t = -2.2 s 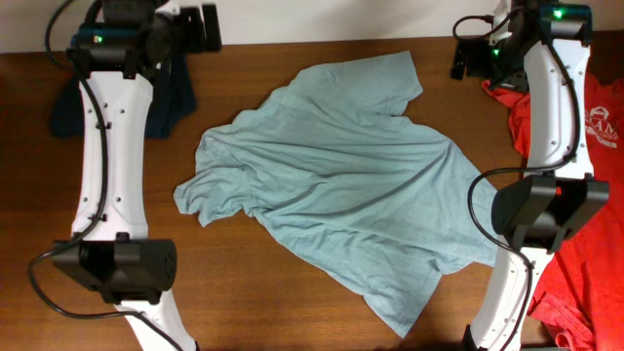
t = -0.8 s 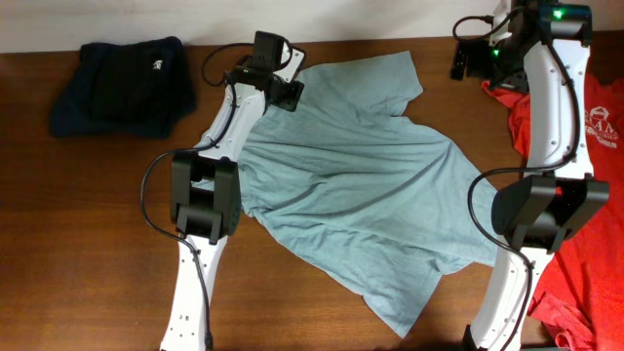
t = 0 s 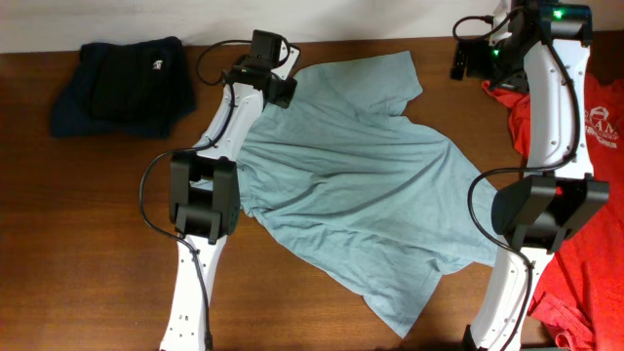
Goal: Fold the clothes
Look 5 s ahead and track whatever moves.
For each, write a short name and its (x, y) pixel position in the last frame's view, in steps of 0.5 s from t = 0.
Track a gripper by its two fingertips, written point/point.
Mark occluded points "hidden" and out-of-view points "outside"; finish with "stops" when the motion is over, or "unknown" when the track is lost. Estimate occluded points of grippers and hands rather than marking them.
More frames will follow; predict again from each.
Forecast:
light blue t-shirt: (345, 180) (345, 180) (344, 180) (340, 178) (331, 176) stops
robot's left gripper: (274, 82)/(287, 88) (279, 70)/(299, 78) (285, 78)/(298, 82) (271, 81)/(280, 84) (221, 85)/(234, 85) (197, 84)/(237, 83) (185, 53)/(233, 43) (151, 50)/(208, 37) stops
robot's right gripper: (450, 74)/(495, 83) (450, 74)/(495, 83) (450, 74)/(495, 83) (450, 74)/(495, 83) (450, 74)/(495, 83) (450, 74)/(495, 83) (450, 73)/(495, 82) (465, 116)/(466, 117) (447, 159)/(447, 159) (446, 163)/(446, 163) (452, 147)/(453, 147)

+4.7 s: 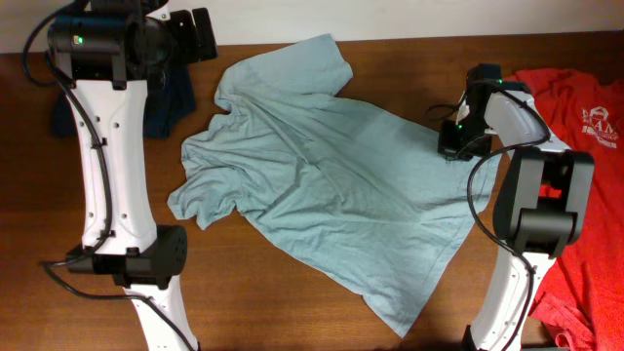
light blue t-shirt: (330, 175) (332, 174) (334, 173) (334, 173) (335, 172) (340, 169) (344, 167) stops
robot's left gripper: (150, 51)/(207, 38) (150, 51)/(207, 38) (150, 51)/(207, 38) (150, 51)/(207, 38) (150, 51)/(207, 38) (149, 51)/(207, 38) (149, 51)/(207, 38) (149, 51)/(207, 38) (141, 43)/(199, 30) (111, 128)/(160, 102) (142, 204)/(185, 178)
robot's right gripper: (448, 158)/(449, 158) (455, 139)/(455, 139) (477, 116)/(477, 116) (498, 129)/(498, 129) (488, 164)/(488, 164) (496, 143)/(496, 143) (516, 123)/(516, 123) (529, 54)/(579, 68) (538, 53)/(588, 68) stops

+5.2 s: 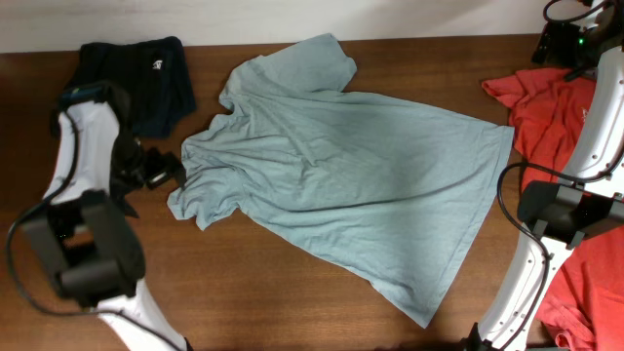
light blue t-shirt: (344, 167) (344, 167) (344, 167) (344, 167) (344, 167) (339, 170) (330, 175) stops
robot's left gripper: (141, 216)/(183, 189) (154, 230)/(177, 208) (157, 216)/(173, 199) (173, 214)/(188, 197) (177, 213)/(177, 213) (162, 233)/(162, 233) (142, 254)/(142, 254) (152, 261)/(152, 261) (147, 263)/(151, 261) (120, 261)/(162, 235) (134, 155)/(183, 139)
robot's right gripper: (538, 53)/(588, 68) (537, 53)/(588, 68) (537, 53)/(588, 68) (537, 53)/(588, 68) (537, 53)/(588, 68) (537, 53)/(588, 68) (537, 53)/(588, 68) (537, 53)/(588, 68) (537, 53)/(588, 68) (537, 53)/(587, 68) (516, 71)/(547, 83)

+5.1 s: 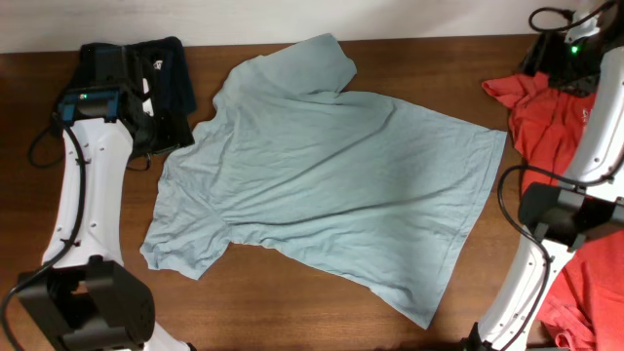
robot's left gripper: (135, 155)/(184, 139) (136, 156)/(185, 141) (136, 152)/(185, 137) (136, 148)/(184, 132) (136, 148)/(184, 132) (135, 149)/(184, 133) (120, 165)/(168, 144) (141, 202)/(185, 178) (111, 221)/(152, 196) (132, 239)/(169, 218) (139, 253)/(175, 231)
robot's right gripper: (517, 66)/(549, 79) (485, 142)/(530, 153) (428, 256)/(461, 270) (412, 310)/(441, 330) (410, 308)/(434, 326) (413, 308)/(427, 320) (420, 314)/(420, 314) (419, 312)/(420, 312) (418, 309)/(419, 309) stops

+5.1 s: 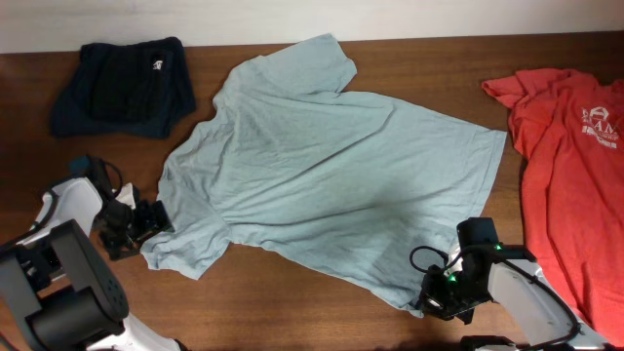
light blue t-shirt: (330, 175) (330, 175) (330, 172) (333, 166) (337, 156) (341, 145) stops
robot's left gripper: (141, 252)/(172, 233) (158, 246)/(158, 246) (143, 210)/(143, 210) (149, 176)/(149, 176) (163, 161)/(163, 161) (177, 134)/(177, 134) (184, 116)/(184, 116) (208, 110)/(208, 110) (214, 100)/(214, 100) (214, 104)/(223, 103) (206, 86)/(224, 84)
robot's right gripper: (417, 307)/(419, 308) (417, 307)/(418, 308) (419, 293)/(420, 293) (426, 290)/(426, 290) (438, 261)/(439, 261) (469, 243)/(469, 243) (472, 220)/(473, 220) (474, 211)/(474, 211) (482, 214)/(483, 214) (482, 208)/(486, 211) (476, 179)/(499, 191)

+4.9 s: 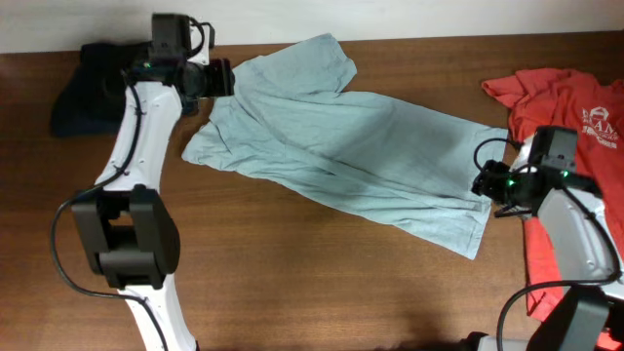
light blue t-shirt: (345, 144) (345, 144) (345, 144) (345, 144) (345, 144) (345, 145) (345, 145) (344, 149) (344, 153) stops
robot's left gripper: (205, 81)/(233, 78) (212, 131)/(218, 130) (214, 145)/(220, 145) (210, 152)/(215, 152) (201, 183)/(202, 183) (204, 172)/(204, 172) (210, 135)/(210, 135) (201, 156)/(201, 156) (189, 180)/(189, 180) (188, 201)/(188, 201) (174, 147)/(174, 147)
robot's right gripper: (476, 181)/(504, 196) (451, 197)/(451, 197) (422, 213)/(423, 213) (420, 224)/(421, 224) (430, 243)/(430, 243) (433, 244)/(433, 244) (433, 244)/(434, 244) (434, 244)/(436, 244) (458, 249)/(460, 249) (470, 248)/(472, 248) (456, 198)/(458, 198)

